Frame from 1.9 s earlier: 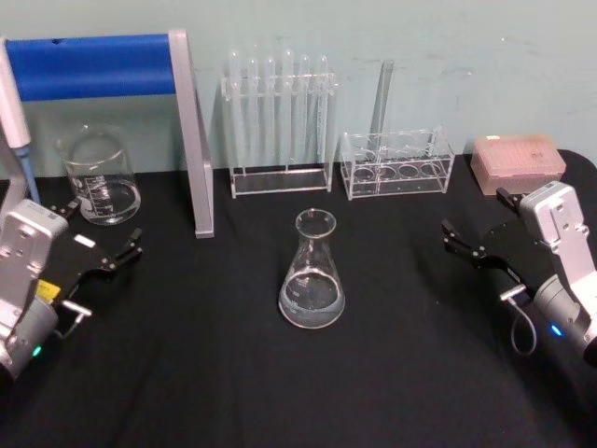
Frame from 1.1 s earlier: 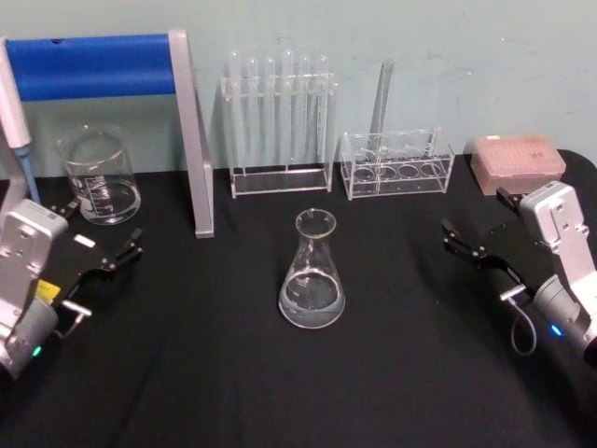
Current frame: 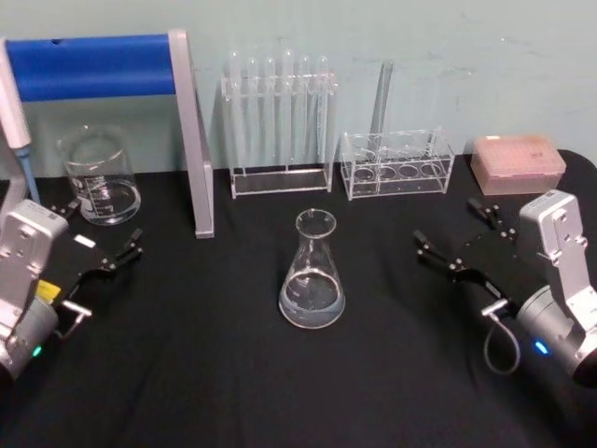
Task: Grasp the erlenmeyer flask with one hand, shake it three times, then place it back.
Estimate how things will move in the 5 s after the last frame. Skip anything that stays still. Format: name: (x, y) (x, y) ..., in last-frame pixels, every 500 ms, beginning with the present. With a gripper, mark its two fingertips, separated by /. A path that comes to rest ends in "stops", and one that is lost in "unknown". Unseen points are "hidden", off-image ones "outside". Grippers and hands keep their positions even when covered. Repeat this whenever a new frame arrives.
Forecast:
glass erlenmeyer flask: (312, 273) (312, 273) (312, 273) (312, 273) (312, 273) (312, 273) (312, 273) (312, 273) (314, 269) (320, 248) (326, 226)
robot's right gripper: (417, 235)/(469, 204) (371, 252)/(419, 220) (344, 256)/(390, 223) (320, 258)/(363, 222) (301, 255)/(343, 218) (289, 247)/(330, 210) (285, 247)/(327, 210) (291, 241)/(320, 215) (297, 236)/(316, 219) (306, 213)/(326, 197) (312, 184)/(334, 167)

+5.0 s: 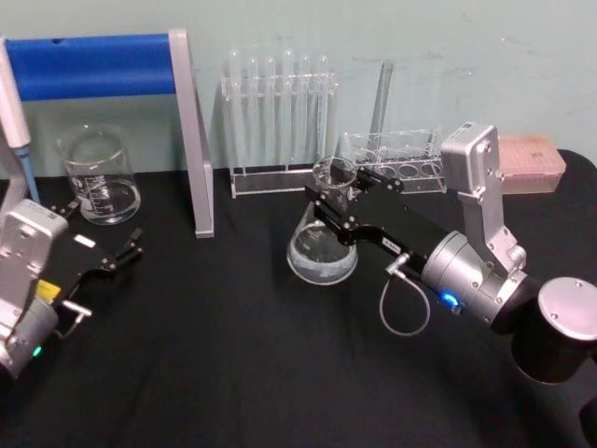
glass erlenmeyer flask: (326, 226) (298, 244) (271, 262) (239, 287) (266, 264) (338, 213) (373, 201) (387, 199) (315, 238) (265, 273) (281, 262)
robot's right gripper: (312, 184)/(334, 167) (308, 185)/(330, 169) (264, 210)/(285, 190) (215, 249)/(235, 226) (250, 221)/(271, 201) (330, 166)/(354, 152) (394, 143)/(419, 133) (382, 153)/(407, 143) (292, 199)/(314, 182) (235, 242)/(255, 220) (265, 216)/(287, 198)

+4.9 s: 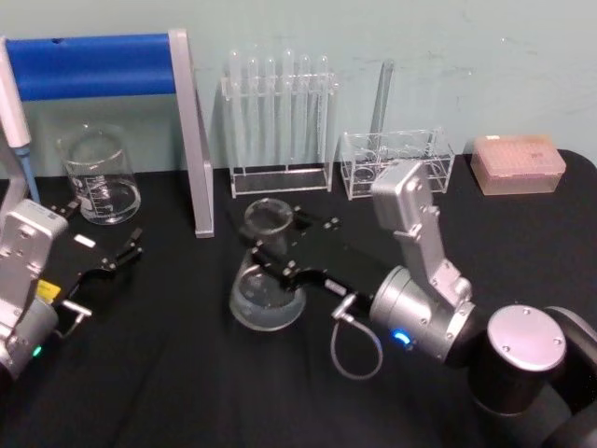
glass erlenmeyer flask: (268, 270) (335, 229) (391, 195) (391, 200) (335, 235) (279, 269) (291, 257) (335, 227) (393, 197) (412, 192) (393, 201)
robot's right gripper: (250, 228)/(271, 208) (336, 171)/(359, 159) (393, 149)/(418, 139) (387, 154)/(412, 144) (312, 190)/(335, 176) (253, 232)/(275, 212) (255, 229)/(276, 210) (328, 178)/(352, 165) (391, 152)/(416, 142) (412, 146)/(437, 138) (385, 157)/(409, 147)

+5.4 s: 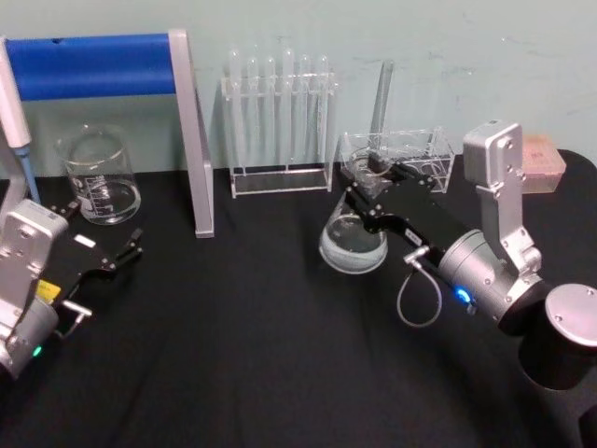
glass erlenmeyer flask: (358, 216) (331, 233) (330, 242) (326, 259) (322, 270) (322, 276) (322, 279) stops
robot's right gripper: (347, 173)/(370, 160) (318, 191)/(340, 176) (317, 199)/(339, 184) (310, 219)/(332, 204) (307, 230)/(328, 215) (306, 237)/(327, 221) (305, 240)/(326, 224) (301, 241)/(328, 221) (293, 249)/(339, 215) (298, 251)/(343, 217) (325, 269)/(369, 233)

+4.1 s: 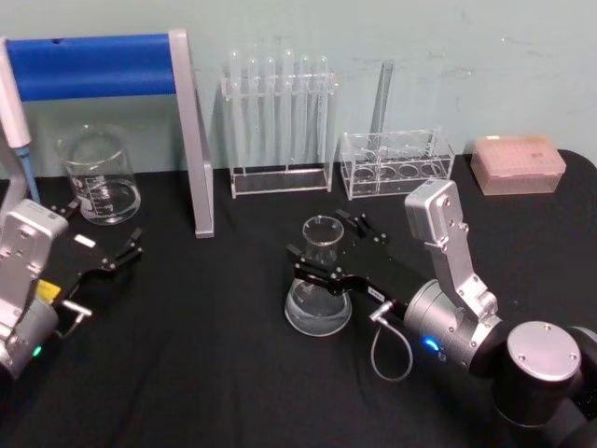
robot's right gripper: (293, 249)/(339, 215) (302, 254)/(347, 219) (333, 274)/(377, 237) (375, 258)/(424, 227) (424, 212)/(480, 191) stops

